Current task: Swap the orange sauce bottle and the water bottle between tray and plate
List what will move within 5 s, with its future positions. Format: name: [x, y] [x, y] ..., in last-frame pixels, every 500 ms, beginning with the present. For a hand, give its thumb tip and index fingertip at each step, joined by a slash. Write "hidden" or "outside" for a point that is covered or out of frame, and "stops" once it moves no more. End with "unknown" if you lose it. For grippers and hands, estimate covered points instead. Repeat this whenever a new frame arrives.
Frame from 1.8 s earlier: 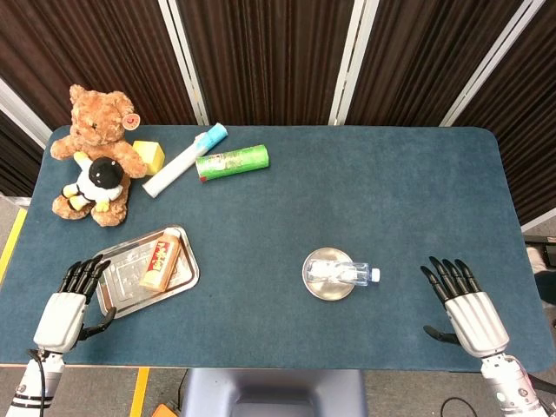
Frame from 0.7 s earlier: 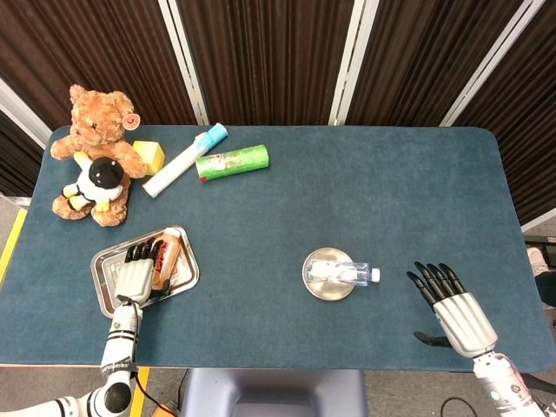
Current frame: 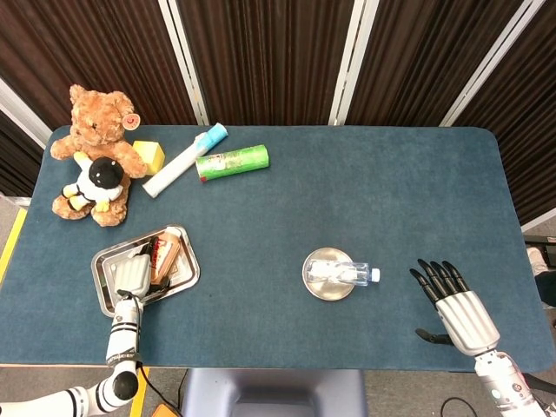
orange sauce bottle: [163, 257] [153, 246] [204, 231] [250, 224] [264, 232] stops
clear water bottle: [341, 273] [341, 273] [341, 273] [341, 273] [341, 273] [341, 273] [341, 273] [341, 273] [340, 273] [311, 292] [269, 309]
left robot hand: [167, 279]/[156, 239] [160, 268]/[144, 228] [204, 255]/[199, 214] [246, 248]/[250, 206] [255, 249]/[263, 210] [196, 265]/[202, 223] [140, 285]/[141, 242] [127, 289]/[124, 245] [125, 287]/[121, 244] [122, 285]/[119, 242] [120, 284]/[117, 241]
right robot hand: [416, 330]/[411, 269] [416, 330]/[411, 269] [419, 327]/[414, 266] [422, 323]/[418, 263] [417, 327]/[410, 267] [382, 321]/[370, 263] [344, 302]/[335, 255] [329, 289]/[325, 252] [323, 285]/[321, 253] [294, 305]/[287, 273] [258, 326]/[239, 290]

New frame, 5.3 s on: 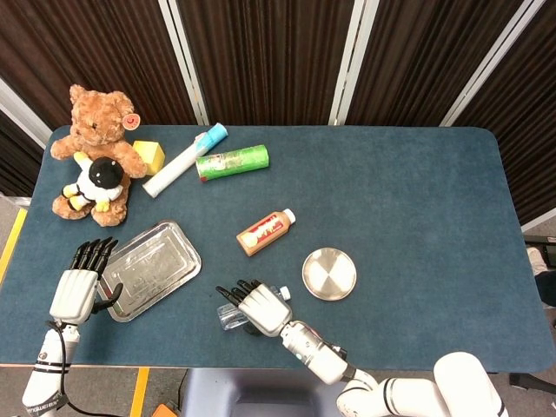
orange sauce bottle: [265, 232] [265, 232] [265, 232] [265, 232] [265, 234] [268, 234] [295, 241] [340, 265] [337, 274] stops
clear water bottle: [252, 308] [248, 295] stops
left robot hand: [121, 284]/[117, 241] [119, 283]/[115, 240] [115, 280]/[110, 237] [112, 278]/[106, 235] [107, 275]/[101, 232] [107, 275]/[101, 233] [113, 279]/[109, 236] [118, 282]/[116, 240] [117, 282]/[114, 240] [118, 284]/[115, 241] [152, 298]/[158, 255]
right robot hand: [244, 328]/[216, 288] [258, 286]/[236, 239] [261, 250]/[240, 210] [268, 239]/[249, 204] [269, 244]/[252, 213] [271, 247]/[255, 218] [297, 255]/[284, 225] [341, 279]/[330, 248] [339, 288]/[322, 254] [342, 292]/[316, 247] [368, 299]/[354, 246]

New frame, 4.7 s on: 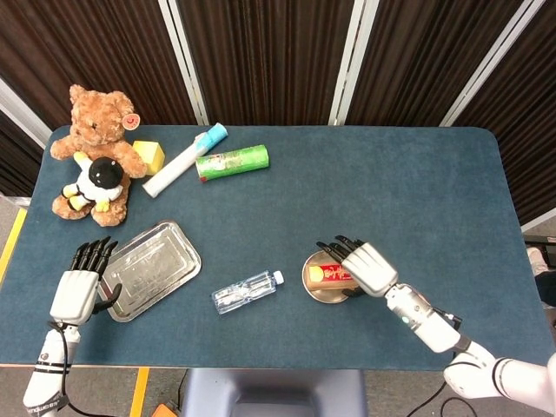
clear water bottle: [247, 292] [247, 292] [247, 292] [247, 292] [248, 291] [240, 281] [201, 268] [158, 263] [162, 267] [162, 272] [162, 276]
left robot hand: [120, 285]/[117, 242] [181, 309]/[193, 266] [236, 320]/[255, 277] [241, 313]/[256, 270] [239, 310]/[250, 275] [230, 301]/[238, 268] [195, 288]/[198, 256] [155, 280]/[154, 250] [153, 282]/[153, 243] [126, 294]/[124, 249] [97, 307]/[93, 259]
right robot hand: [343, 292]/[317, 243] [389, 306]/[386, 248] [401, 305]/[404, 246] [401, 307]/[403, 246] [402, 306]/[403, 245] [401, 307]/[401, 247] [396, 314]/[394, 253] [390, 321]/[386, 260] [391, 321]/[387, 260] [412, 318]/[412, 258] [434, 315]/[440, 256]

